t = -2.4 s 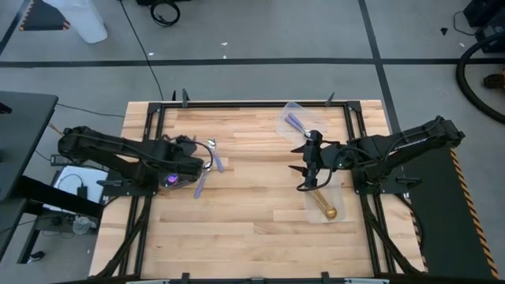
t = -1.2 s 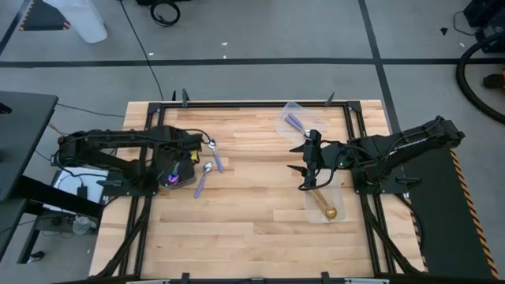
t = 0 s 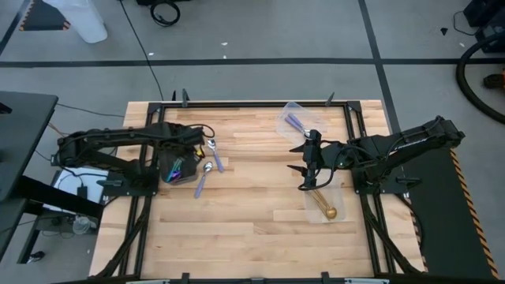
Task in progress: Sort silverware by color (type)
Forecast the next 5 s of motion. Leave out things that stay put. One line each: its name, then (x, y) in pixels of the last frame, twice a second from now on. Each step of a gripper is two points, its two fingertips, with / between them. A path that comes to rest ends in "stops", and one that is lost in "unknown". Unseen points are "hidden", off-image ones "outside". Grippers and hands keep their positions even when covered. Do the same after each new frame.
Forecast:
silver spoon with purple handle: (203, 179) (203, 179) (203, 179) (203, 179) (203, 180) (204, 182) (212, 180) hidden hidden hidden (257, 153)
robot's left gripper: (182, 150)/(186, 153) (210, 162)/(213, 165) (208, 167)/(212, 172) (203, 168)/(209, 174) (204, 173)/(208, 178) (208, 178)/(209, 179) (213, 179)/(214, 180) (230, 183)/(230, 183) (243, 175)/(243, 175) (250, 159)/(250, 159) (259, 147)/(259, 147)

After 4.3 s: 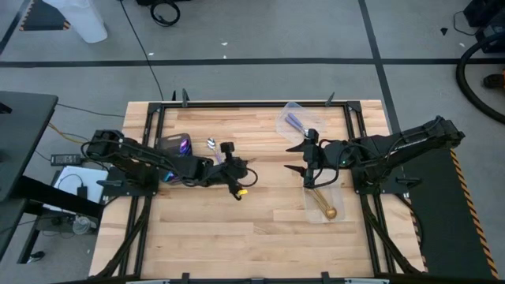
silver spoon with purple handle: hidden (257, 153) (265, 148) (277, 150) (280, 153) (278, 155) (280, 155) (284, 130) (291, 113) (291, 117) (295, 124)
robot's left gripper: (247, 162)/(247, 162) (253, 153)/(253, 153) (269, 143)/(269, 143) (280, 143)/(280, 143) (281, 154)/(281, 154) (279, 155)/(279, 156) (282, 151)/(282, 158) (274, 158)/(275, 165) (261, 177)/(261, 184) (245, 175)/(246, 182) (236, 172)/(237, 179)
robot's right gripper: (285, 166)/(286, 151) (284, 165)/(286, 151) (284, 165)/(287, 151) (289, 159)/(294, 145) (286, 163)/(289, 150) (283, 159)/(284, 154) (284, 160)/(285, 158) (289, 141)/(290, 139) (299, 123)/(300, 121) (299, 127)/(300, 126) (305, 132)/(306, 131)

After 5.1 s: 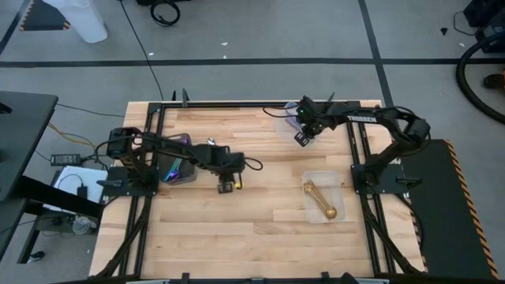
silver spoon with purple handle: (215, 155) (215, 155) (215, 155) hidden (232, 158) (245, 155) (257, 149) (260, 140) (262, 136) stops
robot's left gripper: (232, 170)/(233, 177) (221, 159)/(218, 167) (218, 152)/(214, 158) (215, 154)/(212, 157) (217, 155)/(216, 157) (241, 147)/(240, 149) (255, 144)/(254, 146) (260, 137)/(259, 138) (264, 138)/(264, 139) stops
robot's right gripper: (306, 133)/(307, 132) (304, 136)/(307, 132) (305, 138)/(309, 135) (305, 136)/(308, 132) (302, 141)/(305, 137) (292, 146)/(295, 141) (279, 156)/(283, 149) (266, 157)/(269, 151) (266, 157)/(268, 151) stops

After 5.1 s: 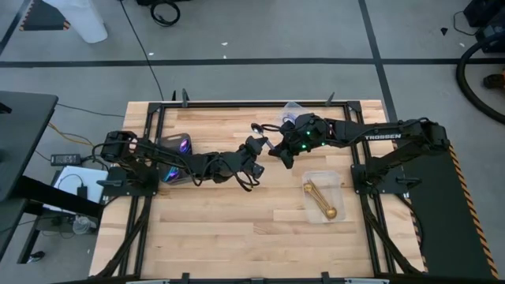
silver spoon with purple handle: (264, 137) (266, 137) (270, 130) (274, 122) (282, 119) (291, 118) (299, 116) (301, 114) (301, 113) (300, 113) (299, 117)
robot's left gripper: (267, 139)/(266, 140) (269, 143)/(268, 145) (271, 144)/(267, 149) (272, 158)/(271, 168) (272, 171)/(272, 180) (265, 173)/(264, 183) (259, 174)/(258, 183) (247, 166)/(247, 174) (232, 158)/(233, 166) (221, 158)/(223, 166) (215, 158)/(216, 165)
robot's right gripper: (269, 154)/(269, 153) (270, 151)/(270, 150) (271, 149)/(272, 148) (279, 138)/(280, 137) (284, 132)/(285, 131) (295, 129)/(296, 128) (311, 128)/(312, 127) (313, 128)/(314, 127) (311, 126)/(312, 125) (310, 127)/(312, 126) (308, 132)/(309, 131)

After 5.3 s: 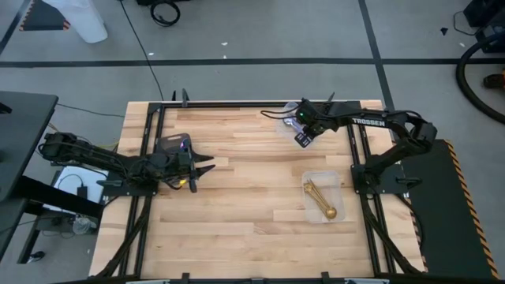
silver spoon with purple handle: (299, 119) (298, 123) (298, 126) stops
robot's left gripper: (214, 158)/(216, 165) (214, 159)/(216, 166) (214, 159)/(216, 166) (214, 159)/(216, 166) (214, 159)/(216, 166) (213, 157)/(214, 164) (204, 153)/(205, 160) (195, 148)/(196, 155) (196, 151)/(198, 158) stops
robot's right gripper: (308, 132)/(309, 131) (307, 134)/(308, 133) (307, 137)/(309, 136) (307, 138)/(309, 136) (307, 139)/(311, 136) (305, 135)/(309, 131) (307, 123)/(312, 119) (308, 132)/(312, 128) (307, 140)/(309, 136) (311, 151)/(311, 146) (318, 155)/(317, 149)

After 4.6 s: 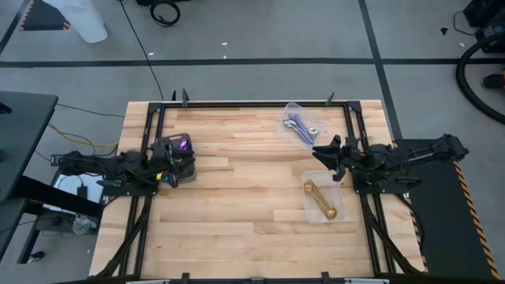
robot's right gripper: (312, 152)/(312, 147) (318, 155)/(318, 150) (318, 151)/(319, 146) (314, 158)/(315, 154) (312, 170)/(312, 163) stops

